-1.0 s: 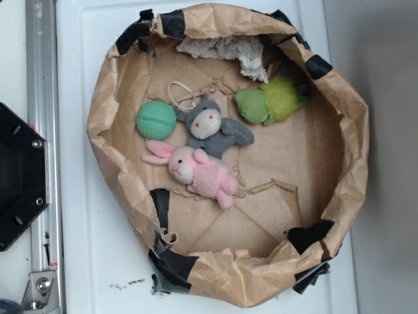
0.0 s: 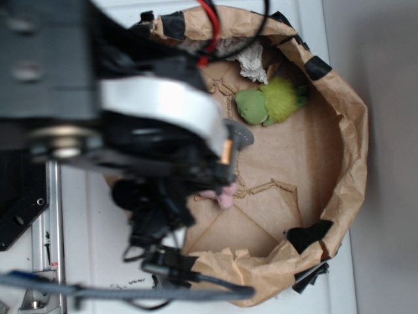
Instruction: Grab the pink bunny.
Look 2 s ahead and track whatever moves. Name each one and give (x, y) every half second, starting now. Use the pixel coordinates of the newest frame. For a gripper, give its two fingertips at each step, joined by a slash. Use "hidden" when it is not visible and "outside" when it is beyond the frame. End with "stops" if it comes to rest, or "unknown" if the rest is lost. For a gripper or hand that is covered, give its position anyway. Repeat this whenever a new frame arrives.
black robot gripper: (176, 111)/(153, 183) (196, 129)/(174, 191) (216, 147)/(195, 200) (245, 110)/(232, 150) (263, 88)/(255, 121)

